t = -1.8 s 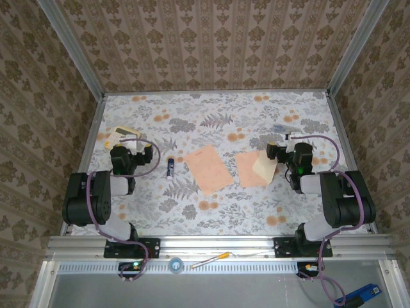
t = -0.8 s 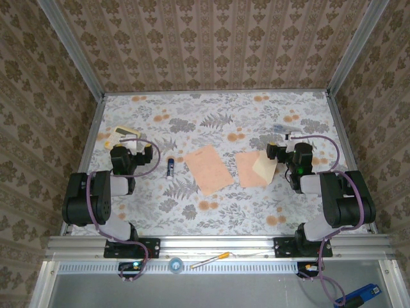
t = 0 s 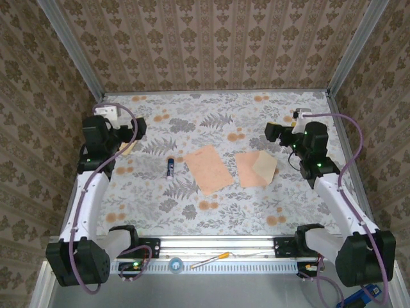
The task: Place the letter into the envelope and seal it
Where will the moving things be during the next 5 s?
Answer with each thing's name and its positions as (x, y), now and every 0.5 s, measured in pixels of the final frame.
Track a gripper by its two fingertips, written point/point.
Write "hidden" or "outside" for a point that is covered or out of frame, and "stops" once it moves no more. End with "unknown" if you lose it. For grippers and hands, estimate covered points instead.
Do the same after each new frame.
robot's left gripper: (117, 122)/(140, 119) (133, 127)/(155, 125) (151, 132)/(172, 132) (157, 139)/(177, 138) (161, 142)/(181, 140) (166, 146)/(185, 143) (175, 150)/(193, 146) (176, 154)/(194, 149) (178, 151)/(196, 147) (181, 155)/(199, 151) (182, 156)/(200, 154)
robot's right gripper: (269, 123)/(291, 124) (249, 134)/(270, 137) (235, 146)/(257, 148) (227, 150)/(247, 154) (220, 154)/(239, 160) (216, 158)/(234, 164) (214, 165)/(231, 172) (215, 173)/(232, 180) stops

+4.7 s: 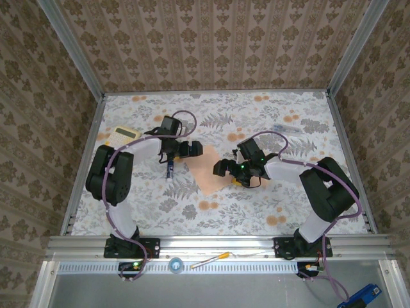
robot's left gripper: (182, 156)/(200, 153) (182, 157)/(201, 154) (184, 157)/(202, 155) (192, 157)/(210, 156) (181, 152)/(200, 152) (180, 156)/(199, 157) (182, 156)/(200, 157) (189, 157)/(207, 158) (194, 158)/(211, 159) (183, 151)/(202, 152) (175, 151)/(195, 153)

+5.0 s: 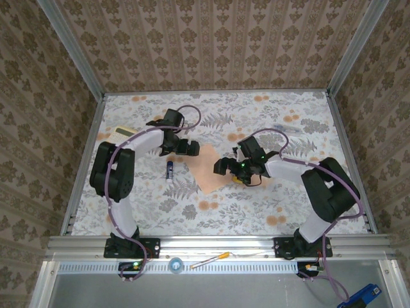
robot's left gripper: (175, 151)/(195, 153) (176, 151)/(196, 151) (178, 151)/(198, 150) (179, 156)/(199, 156) (185, 158)/(204, 157) (189, 158)/(207, 156) (175, 151)/(195, 148) (177, 156)/(197, 155) (182, 154)/(201, 155) (180, 156)/(200, 159) (181, 156)/(201, 159)

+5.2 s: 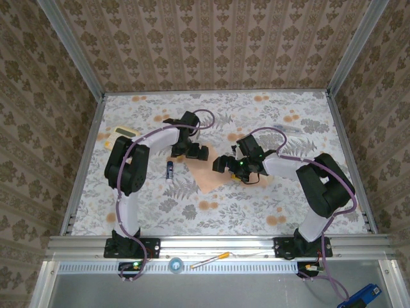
peach letter paper: (208, 167) (208, 167) (208, 167) (208, 167) (208, 166) (208, 165) (209, 164) (211, 163) (213, 162) (215, 162) (217, 162)
robot's left gripper: (183, 157)/(203, 159) (182, 158)/(202, 159) (181, 157)/(201, 158) (179, 156)/(198, 157) (182, 156)/(202, 157) (183, 156)/(203, 157) (195, 158)/(213, 157) (196, 151)/(211, 145) (200, 152)/(214, 144) (200, 149)/(211, 140) (203, 148)/(212, 138)

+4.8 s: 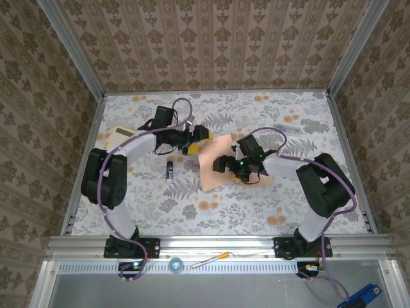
robot's left gripper: (201, 148)/(212, 139) (204, 153)/(215, 144) (203, 152)/(214, 144) (194, 154)/(208, 151) (192, 157)/(198, 157) (191, 158)/(191, 158) (187, 156)/(188, 156) (192, 153)/(192, 153) (195, 155)/(195, 155) (198, 156)/(198, 156) (199, 157)/(199, 157)
robot's right gripper: (214, 170)/(231, 177) (214, 170)/(231, 177) (214, 170)/(231, 177) (214, 170)/(231, 177) (214, 170)/(231, 177) (214, 170)/(231, 177) (220, 166)/(239, 174) (220, 146)/(238, 158) (218, 137)/(233, 149) (214, 137)/(226, 149) (214, 139)/(221, 148)

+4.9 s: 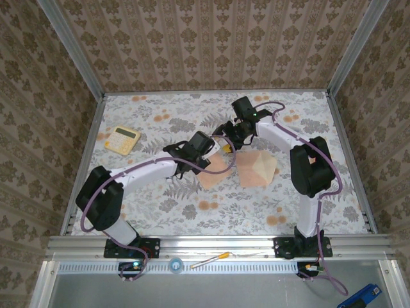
peach letter paper: (212, 166) (213, 167) (214, 167) (215, 167) (216, 167) (208, 158) (201, 147) (200, 139) (198, 132) (192, 126) (191, 125)
robot's left gripper: (199, 156)/(199, 157) (200, 158)/(200, 158) (201, 156)/(201, 156) (195, 150)/(204, 163) (168, 143)/(189, 156) (166, 152)/(185, 154) (175, 149)/(189, 145) (180, 145)/(192, 140) (184, 136)/(191, 130) (180, 133)/(184, 126) (181, 129)/(183, 121)
robot's right gripper: (214, 139)/(222, 148) (214, 145)/(218, 150) (213, 147)/(215, 149) (213, 148)/(213, 148) (213, 149)/(214, 149) (206, 144)/(207, 144) (201, 142)/(201, 143) (198, 133)/(198, 133) (196, 124)/(196, 124) (195, 118)/(195, 118) (193, 115)/(193, 116)

